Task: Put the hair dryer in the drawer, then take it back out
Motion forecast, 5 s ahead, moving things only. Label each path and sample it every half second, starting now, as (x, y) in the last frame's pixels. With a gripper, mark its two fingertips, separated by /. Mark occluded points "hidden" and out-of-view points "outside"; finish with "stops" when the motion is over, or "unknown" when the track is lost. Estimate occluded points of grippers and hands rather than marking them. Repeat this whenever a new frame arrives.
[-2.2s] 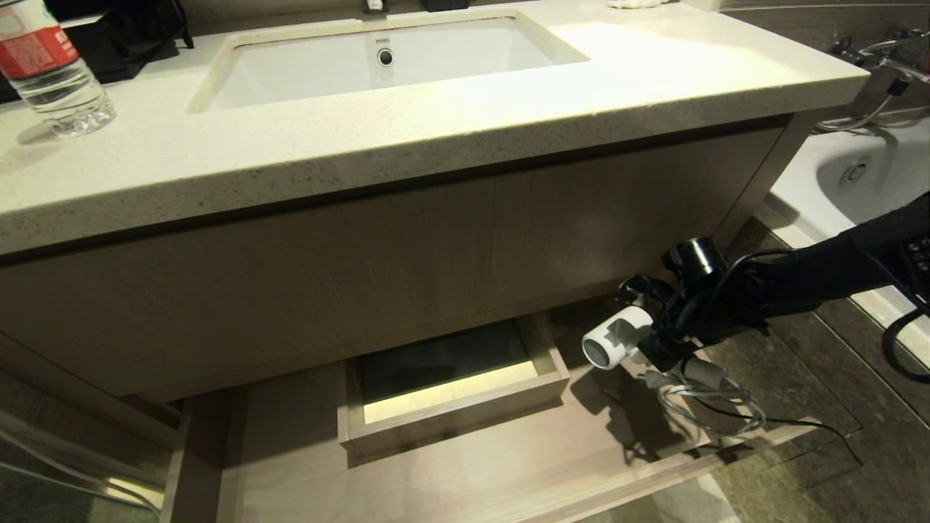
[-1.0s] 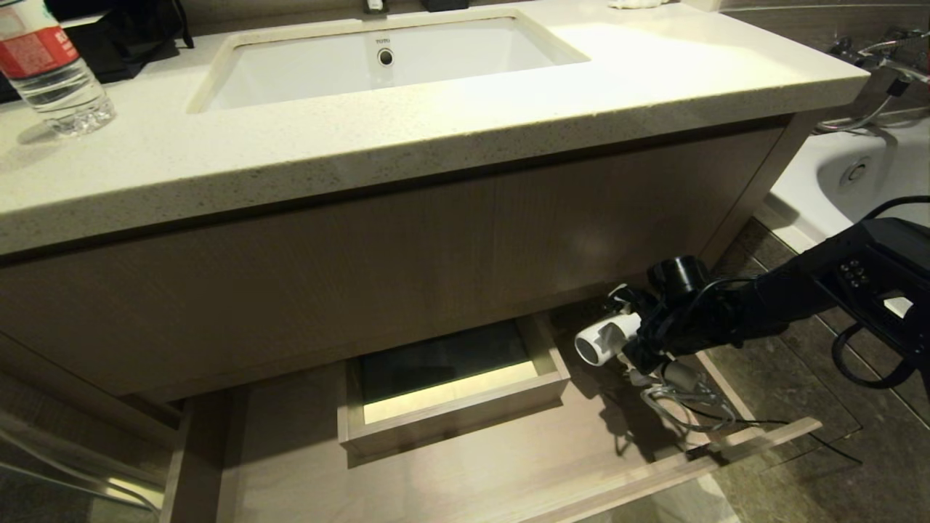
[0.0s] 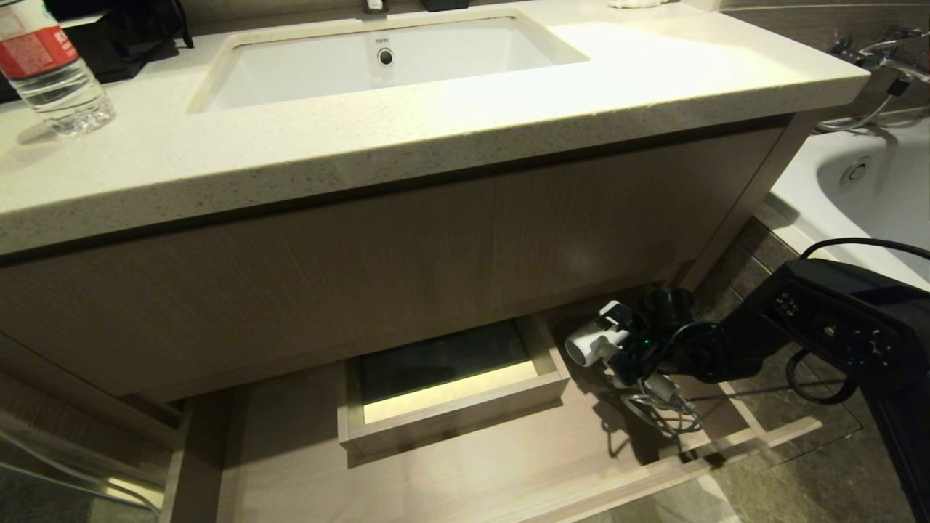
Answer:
robot's right gripper: (605, 359)/(617, 348) (601, 369)/(612, 358) (598, 374)/(610, 363) (592, 378)/(616, 355) (602, 349)/(630, 324) (664, 305)/(665, 304) (801, 312)/(803, 311) outside outside outside outside

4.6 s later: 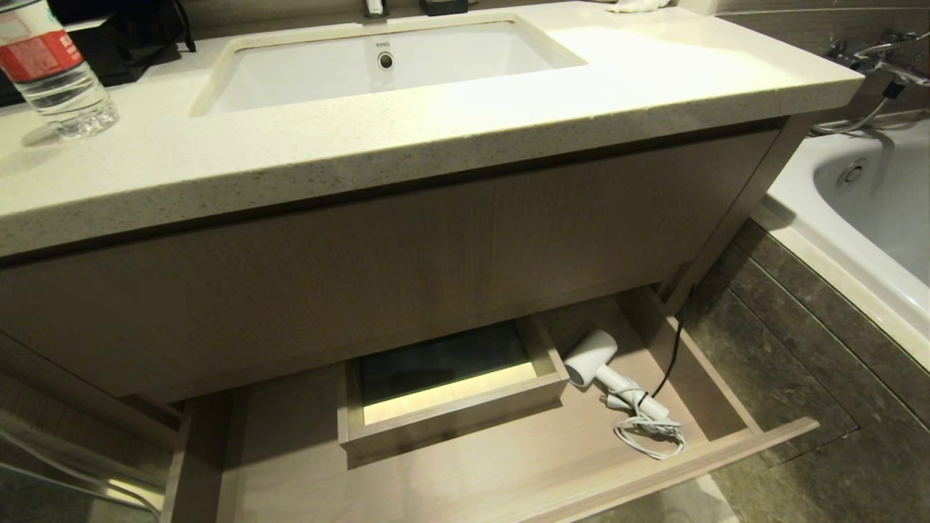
white hair dryer: (622, 386) (622, 386) (618, 386) (680, 410) (687, 412) (687, 413) (687, 413) (687, 413) (687, 413) (691, 415) (750, 453)

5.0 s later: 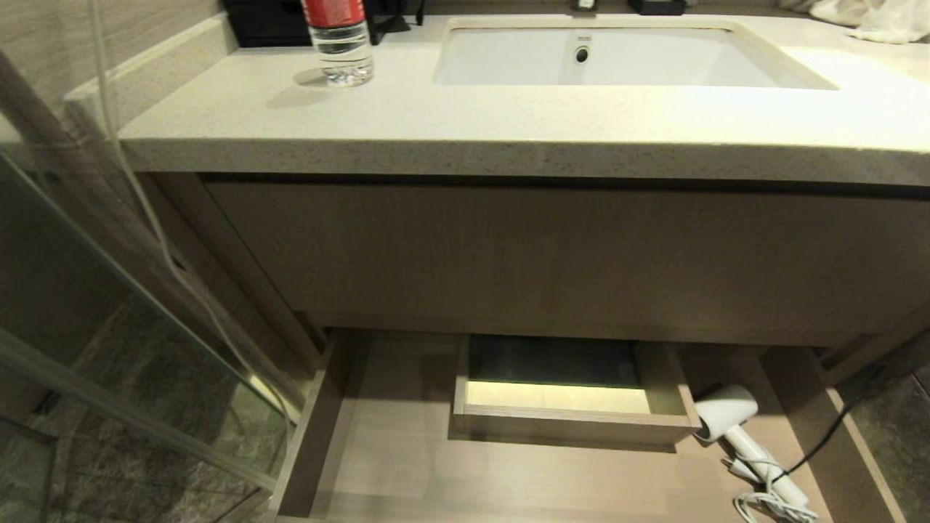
white hair dryer: (750, 453) (798, 487) stops

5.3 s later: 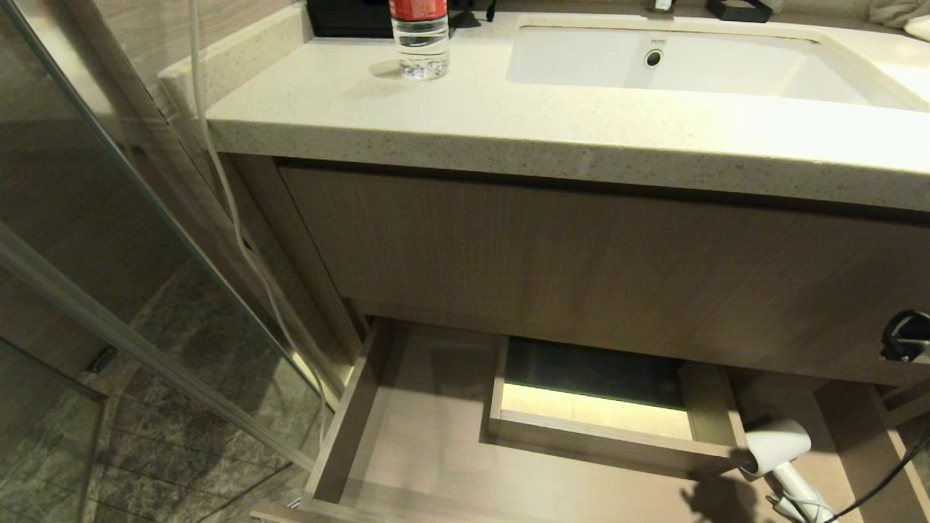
robot's right gripper: outside outside outside (887, 488)/(889, 488) (845, 502)/(870, 487) (814, 503)/(858, 479) (788, 510)/(836, 485) (769, 509)/(817, 484) (773, 496)/(824, 474) (777, 507)/(829, 484) (771, 512)/(821, 489)

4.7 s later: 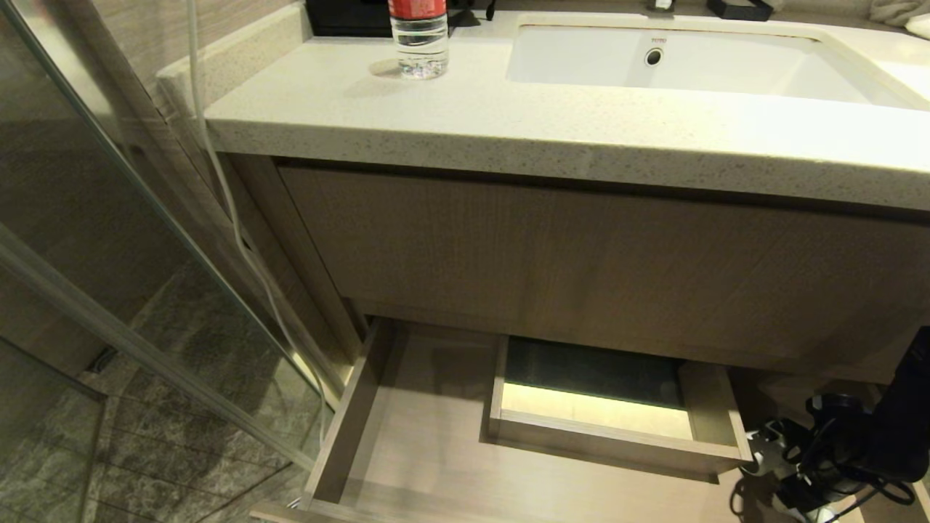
white hair dryer: (796, 482) (796, 482) (795, 482) (798, 481) (812, 475) (829, 469) (852, 463) (886, 454) (915, 391) hidden hidden
robot's right gripper: (776, 510)/(828, 487) (770, 513)/(820, 490) (764, 509)/(813, 486) (774, 502)/(800, 489) (783, 486)/(804, 476) (804, 472)/(825, 462) (824, 472)/(845, 461) (873, 467)/(899, 453) outside outside outside

